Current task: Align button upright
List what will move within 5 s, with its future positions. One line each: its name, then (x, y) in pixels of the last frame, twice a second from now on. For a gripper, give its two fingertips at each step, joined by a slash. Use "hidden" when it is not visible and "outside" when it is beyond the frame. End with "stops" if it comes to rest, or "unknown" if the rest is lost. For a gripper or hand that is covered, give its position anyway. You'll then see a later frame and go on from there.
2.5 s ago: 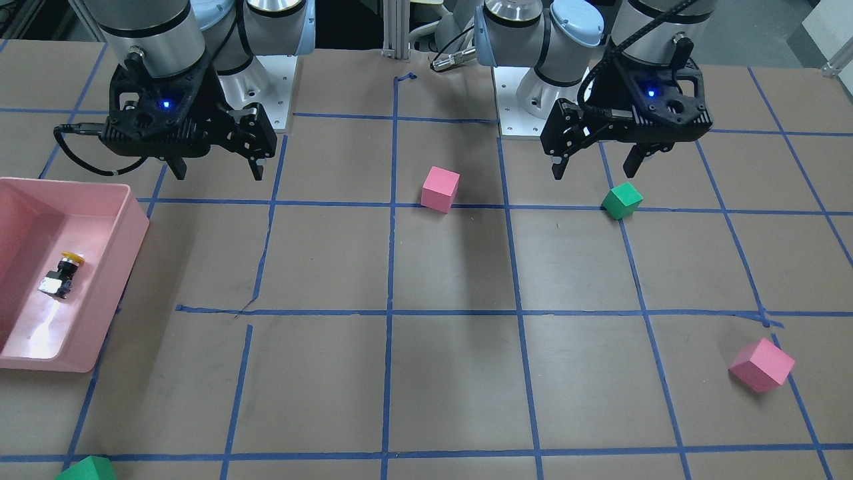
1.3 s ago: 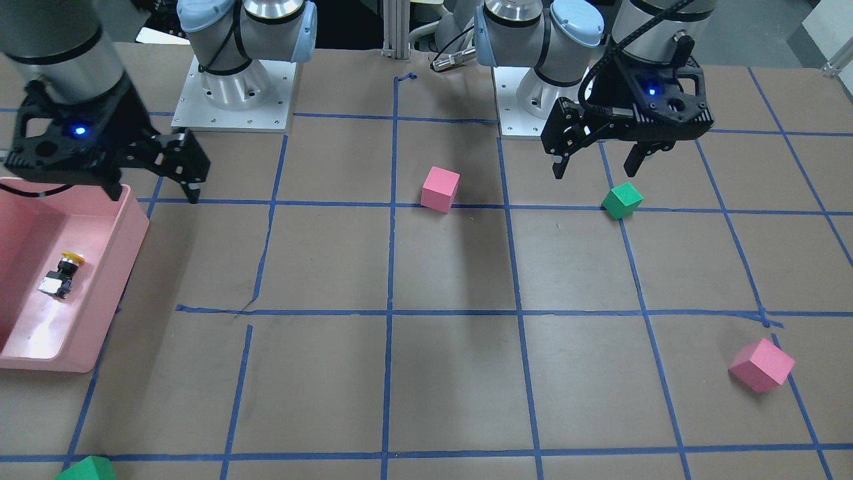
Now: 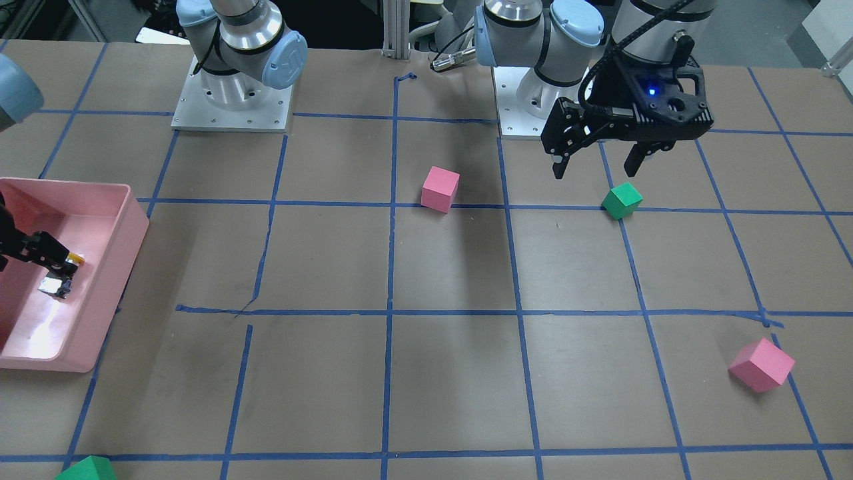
robot's right gripper: (60, 272)/(6, 267) (65, 278)/(12, 272) (64, 280)/(9, 273) (72, 295)/(21, 289) (75, 300)/(23, 295) (72, 298)/(19, 292) (76, 291)/(24, 286) (87, 285)/(37, 281) (89, 284)/(38, 279) (88, 284)/(43, 280) (83, 284)/(52, 282)

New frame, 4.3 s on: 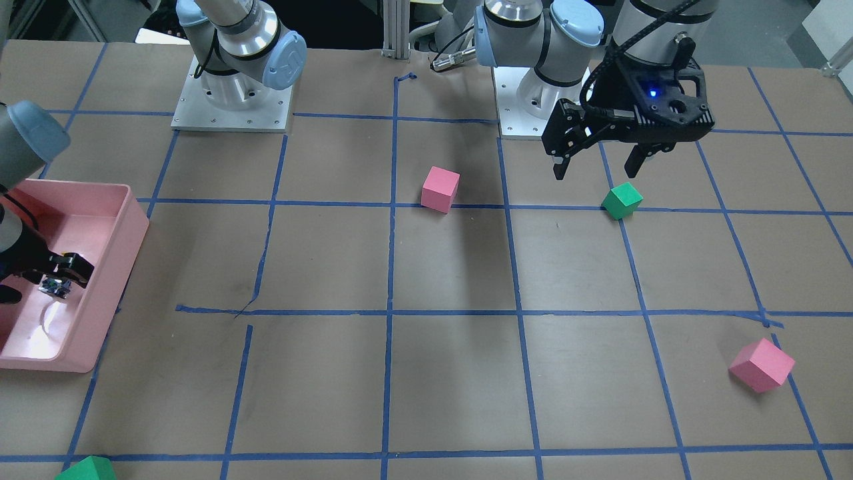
robot's right gripper: (88, 284)/(39, 279) (86, 284)/(47, 281) (73, 282)/(66, 282) (67, 283)/(64, 283) (60, 286)/(54, 286) (69, 291)/(40, 290) (78, 297)/(44, 294) (79, 296)/(41, 292) (71, 291)/(33, 283) (73, 296)/(38, 285) (76, 297)/(43, 286)

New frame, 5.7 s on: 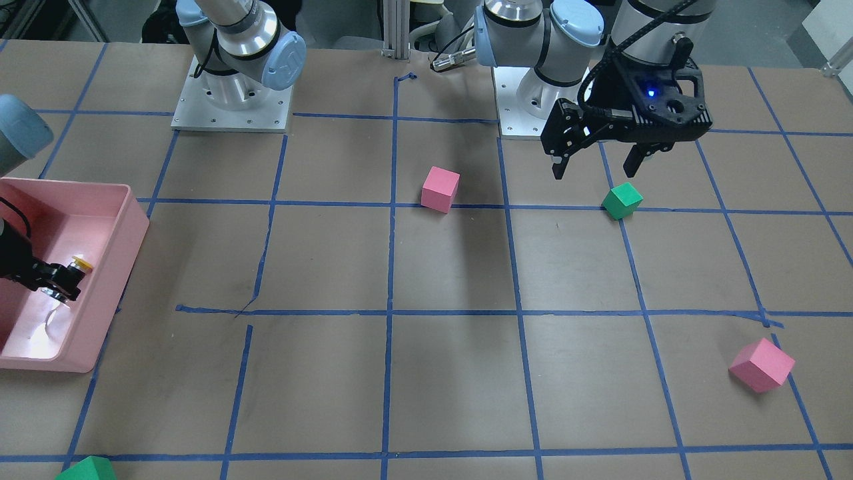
yellow-capped black push button: (68, 277) (68, 277) (68, 277) (68, 277) (68, 277) (67, 278) (64, 278) (62, 279) (44, 272) (34, 265) (137, 277)
robot's right gripper: (75, 296)/(40, 287) (75, 296)/(39, 287) (71, 294)/(35, 285) (69, 292)/(33, 284) (76, 289)/(41, 281) (79, 289)/(45, 281) (74, 286)/(51, 281) (71, 286)/(51, 282) (58, 282)/(37, 278) (40, 272)/(15, 270) (124, 272)/(95, 276)

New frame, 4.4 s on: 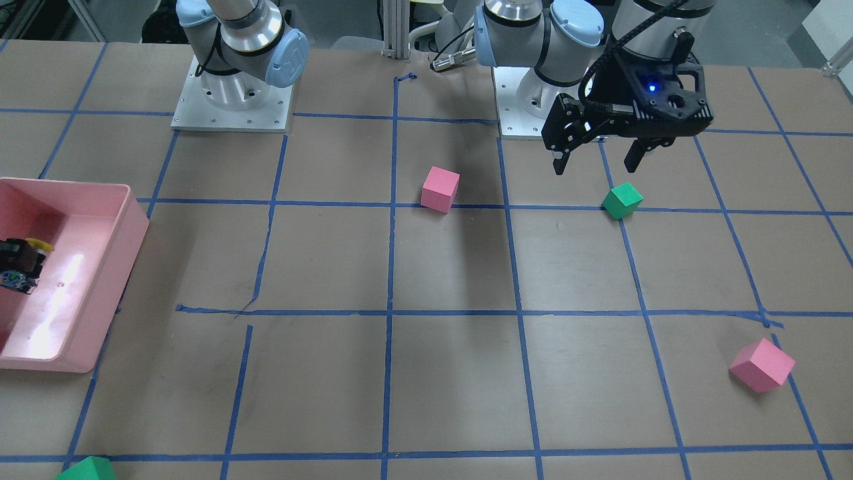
yellow-capped black push button: (24, 264) (126, 276) (219, 284) (294, 285) (369, 285) (403, 285) stops
robot's left gripper: (626, 168)/(561, 171) (626, 168)/(561, 171) (626, 168)/(560, 171) (626, 168)/(560, 171) (626, 168)/(561, 170) (626, 168)/(561, 171) (626, 168)/(561, 170) (626, 168)/(561, 171) (627, 168)/(562, 171) (628, 167)/(562, 170) (594, 183)/(530, 184)
robot's right gripper: (39, 273)/(14, 271) (110, 271)/(81, 274) (262, 289)/(236, 295) (375, 293)/(352, 301) (410, 290)/(389, 296) (415, 288)/(395, 293) (412, 284)/(392, 289) (412, 284)/(392, 289) (420, 280)/(385, 289) (398, 275)/(350, 287) (308, 226)/(246, 236)

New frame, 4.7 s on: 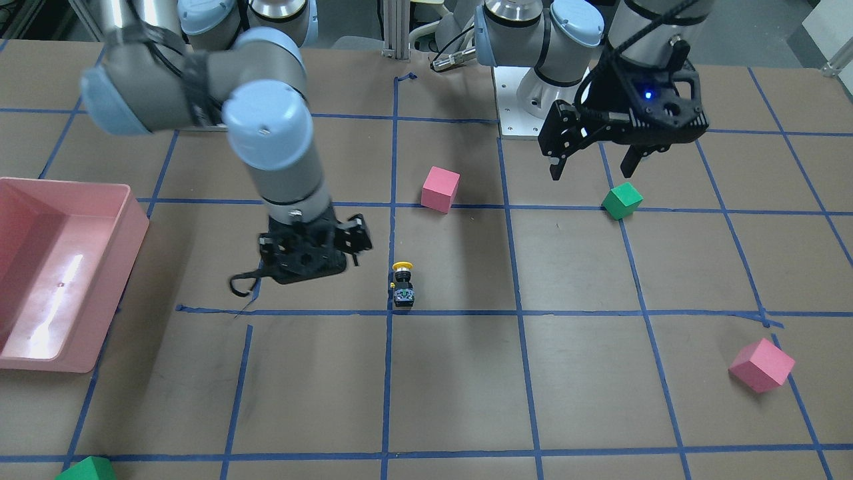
robot's left gripper: (620, 173)/(555, 176) (564, 196)/(503, 196) (504, 218)/(450, 222) (469, 234)/(419, 241) (456, 248)/(410, 257) (439, 257)/(393, 266) (430, 268)/(385, 275) (423, 276)/(379, 278) (417, 279)/(382, 280) (407, 281)/(391, 281) (411, 280)/(395, 280)
robot's right gripper: (355, 261)/(300, 272) (288, 189)/(221, 199) (258, 158)/(184, 166) (250, 170)/(178, 177) (252, 175)/(181, 183) stops

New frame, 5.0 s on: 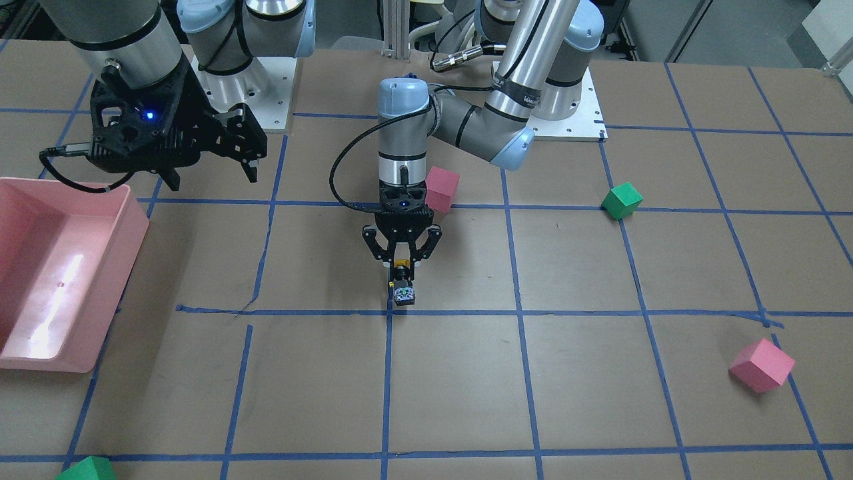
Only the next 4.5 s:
yellow-capped black push button: (403, 283) (400, 272) (397, 263) (386, 274) (386, 284) (387, 289) stops
robot's left gripper: (411, 280)/(395, 280) (415, 265)/(398, 268) (407, 255)/(392, 263) (390, 267)/(379, 279) (390, 278)/(381, 291) (391, 283)/(382, 296) (402, 280)/(382, 312) (427, 272)/(399, 309) (503, 201)/(454, 220) (578, 153)/(513, 154)

